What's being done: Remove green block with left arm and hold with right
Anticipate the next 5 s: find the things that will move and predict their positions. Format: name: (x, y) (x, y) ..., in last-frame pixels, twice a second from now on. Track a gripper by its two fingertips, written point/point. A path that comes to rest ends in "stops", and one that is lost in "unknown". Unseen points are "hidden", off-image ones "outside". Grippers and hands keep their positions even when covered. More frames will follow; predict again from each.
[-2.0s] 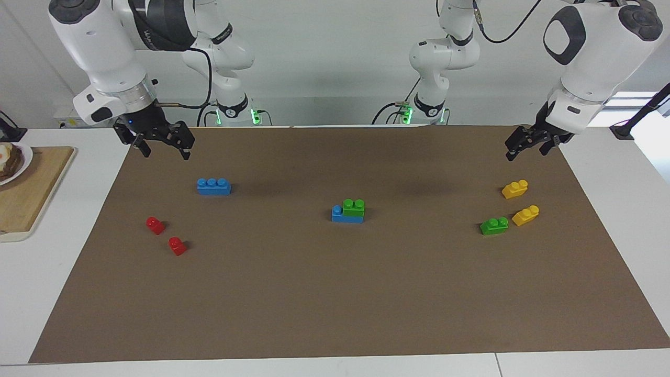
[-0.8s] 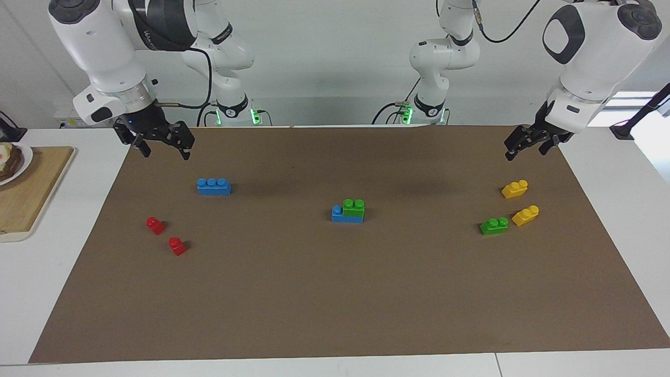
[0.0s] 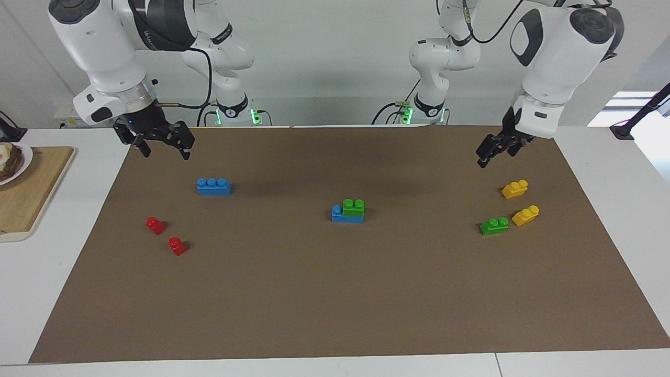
robot's left gripper: (485, 164)/(512, 154) (453, 180)/(470, 162) (433, 190)/(441, 168) (432, 198)/(434, 174) (399, 224)/(399, 196) (378, 223)/(376, 196) (368, 222)/(365, 197) (363, 221)/(360, 196) stops
robot's right gripper: (150, 155)/(186, 157) (146, 154)/(183, 158) (173, 152)/(196, 167) (244, 152)/(249, 178) (290, 170)/(290, 197) (313, 180)/(312, 206) (320, 187)/(319, 213) (329, 193)/(329, 218) (333, 199)/(333, 222) (337, 201)/(337, 224) (338, 204)/(339, 226)

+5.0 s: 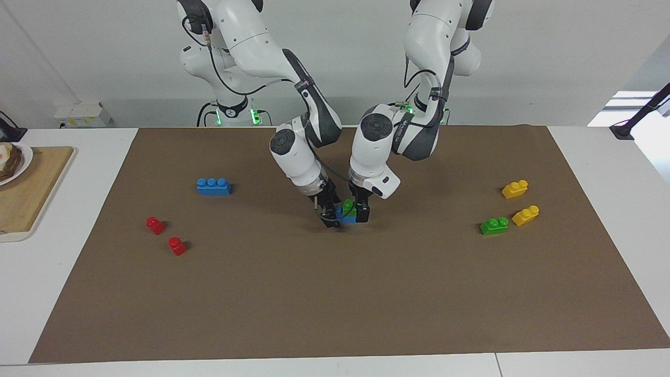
green block: (354, 207) (354, 207) (353, 208) (352, 209) (351, 209) (357, 203) (379, 189) (426, 177) (471, 165) (480, 171) (479, 189)
long blue block: (348, 215) (348, 215) (348, 216) (348, 218) (348, 218) (348, 218) (348, 219) (326, 229) (261, 238) (236, 225) (226, 220)
robot's left gripper: (360, 221)/(356, 197) (360, 221)/(356, 197) (359, 220)/(355, 198) (359, 218)/(356, 205) (359, 217)/(357, 207) (363, 212)/(360, 203) (386, 198)/(385, 188) (433, 187)/(434, 177) (474, 177)/(479, 171) (480, 181)/(488, 178) (477, 196)/(486, 195)
robot's right gripper: (338, 204)/(339, 226) (338, 213)/(338, 223) (337, 215)/(337, 223) (337, 217)/(337, 225) (337, 217)/(337, 225) (337, 218)/(337, 226) (337, 219)/(336, 227) (316, 230)/(316, 239) (252, 237)/(251, 247) (231, 225)/(230, 234) (216, 219)/(215, 228)

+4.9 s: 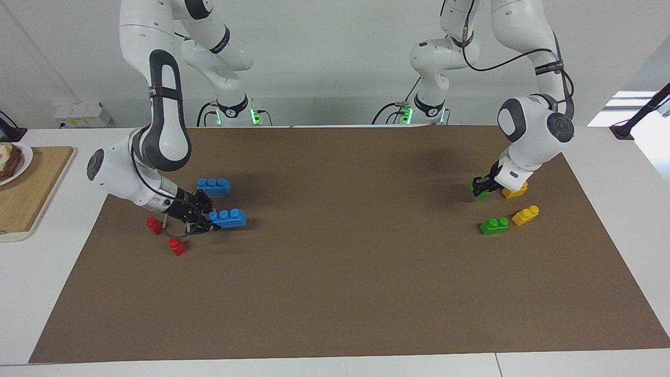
robot's left gripper: (476, 194)/(485, 193) (476, 198)/(485, 196) (472, 198)/(485, 196) (480, 189)/(505, 185) (494, 172)/(521, 168) (509, 162)/(538, 157) (505, 164)/(535, 160) (504, 159)/(536, 155) (510, 156)/(542, 151) (503, 156)/(535, 152) (494, 156)/(528, 154)
robot's right gripper: (220, 219)/(219, 229) (212, 222)/(211, 231) (213, 222)/(211, 231) (212, 212)/(208, 236) (208, 196)/(203, 222) (190, 183)/(193, 208) (173, 159)/(199, 171) (156, 161)/(191, 164) (154, 161)/(190, 163) (152, 161)/(188, 162) (150, 151)/(186, 152)

